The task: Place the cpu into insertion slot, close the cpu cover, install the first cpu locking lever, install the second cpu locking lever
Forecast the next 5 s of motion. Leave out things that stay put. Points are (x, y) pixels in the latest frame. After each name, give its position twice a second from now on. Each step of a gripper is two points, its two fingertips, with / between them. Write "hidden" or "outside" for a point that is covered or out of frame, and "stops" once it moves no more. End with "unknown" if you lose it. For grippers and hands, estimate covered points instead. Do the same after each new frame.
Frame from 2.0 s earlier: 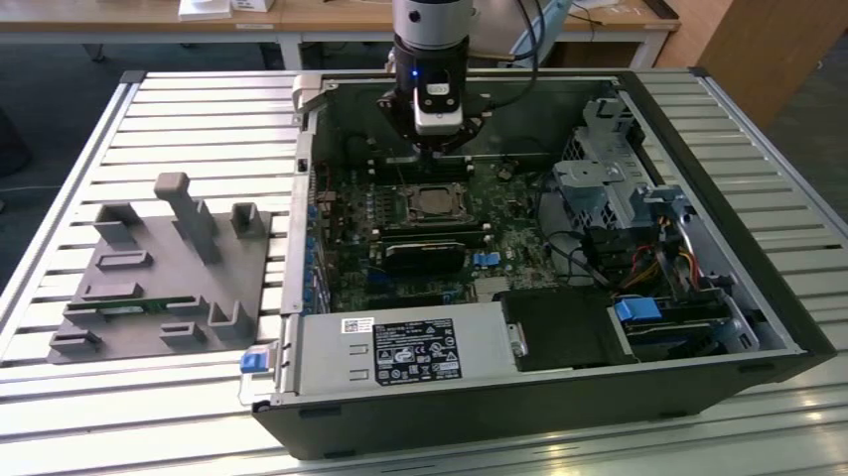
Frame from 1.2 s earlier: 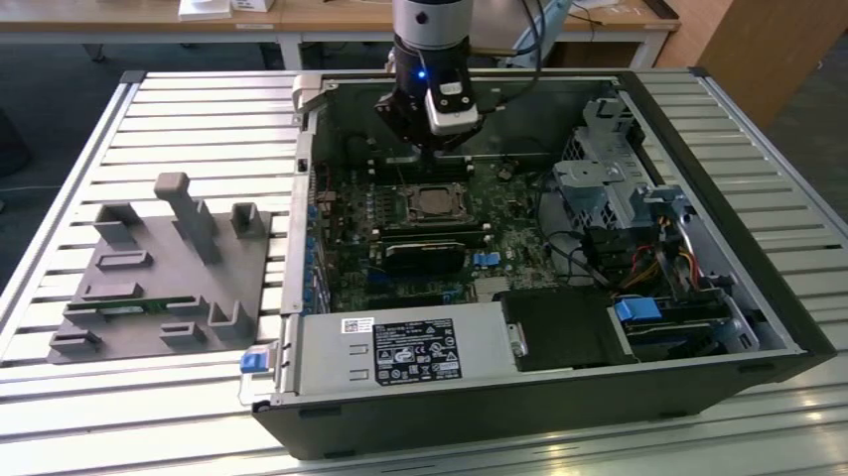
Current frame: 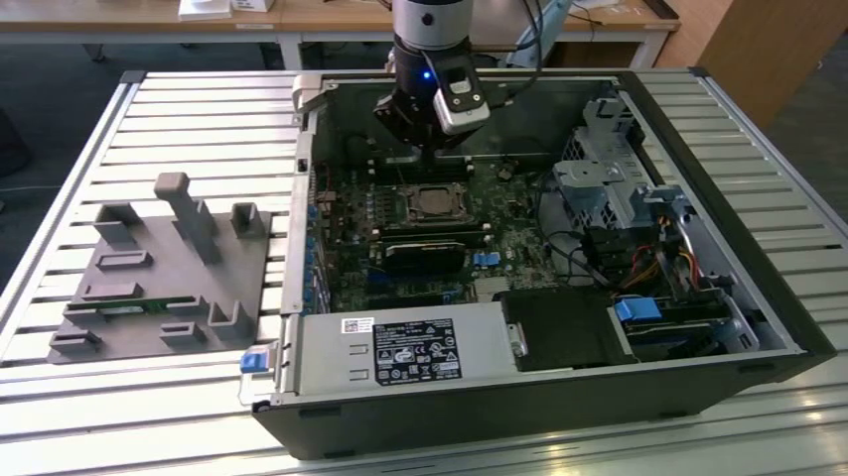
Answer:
gripper: (428, 176)/(427, 176) (427, 176)/(427, 176) (427, 175)/(427, 175) (427, 175)/(426, 175) (427, 175)/(426, 175) (424, 175)/(423, 175) (421, 175)/(421, 175) (417, 174)/(417, 174) (414, 174)/(414, 174) (412, 175)/(412, 175) (408, 175)/(407, 175)

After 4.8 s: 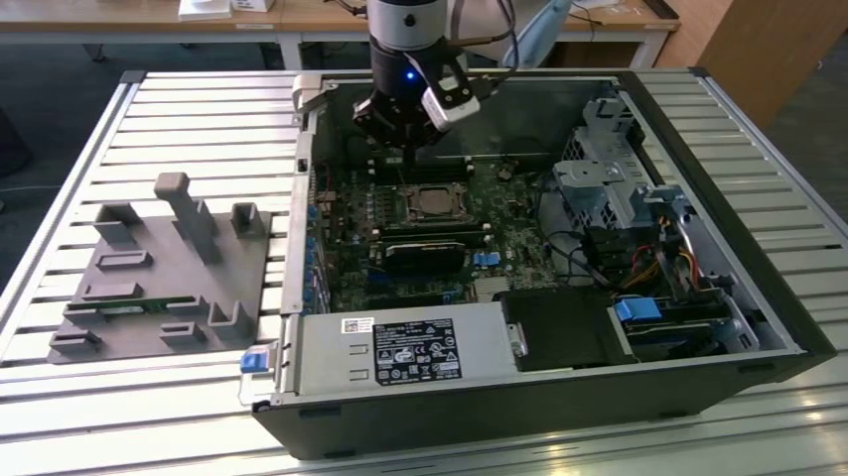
gripper: (409, 175)/(408, 175) (407, 176)/(407, 176) (403, 177)/(403, 177) (398, 177)/(398, 177) (396, 175)/(395, 175) (391, 175)/(391, 175) stops

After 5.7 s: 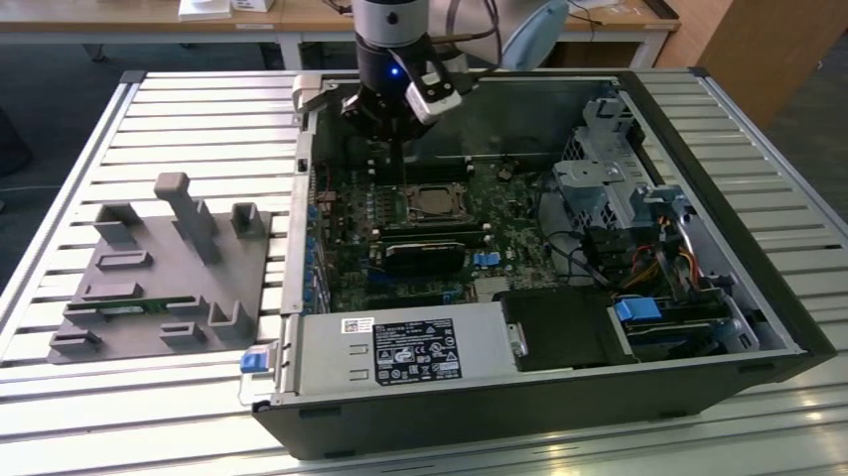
metal cpu locking lever: (404, 169) (415, 170) (423, 172) stops
gripper: (396, 168)/(396, 168) (404, 168)/(404, 168) (413, 169)/(412, 169) (418, 168)/(418, 168) (418, 166)/(418, 166) (418, 166)/(418, 166) (417, 167)/(417, 167) (418, 167)/(418, 167) (422, 168)/(422, 168) stops

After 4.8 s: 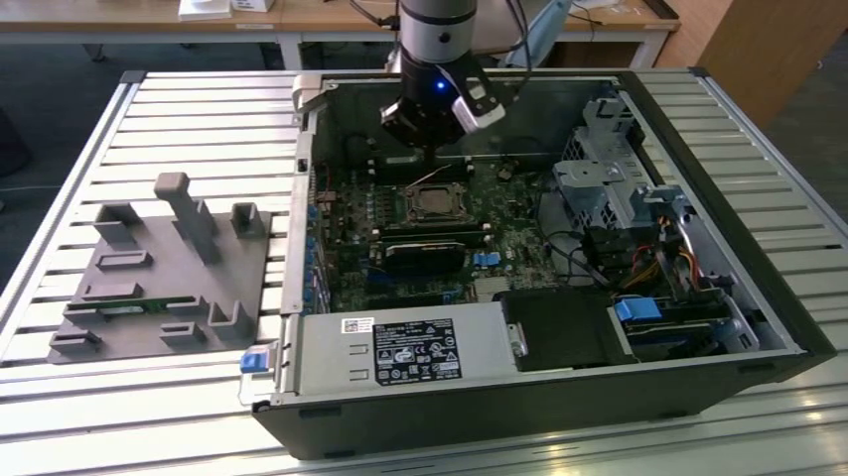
gripper: (427, 171)/(426, 171) (428, 174)/(428, 174) (430, 175)/(430, 175) (431, 174)/(431, 174) (433, 174)/(433, 174) (435, 175)/(435, 175) (437, 176)/(437, 176) stops

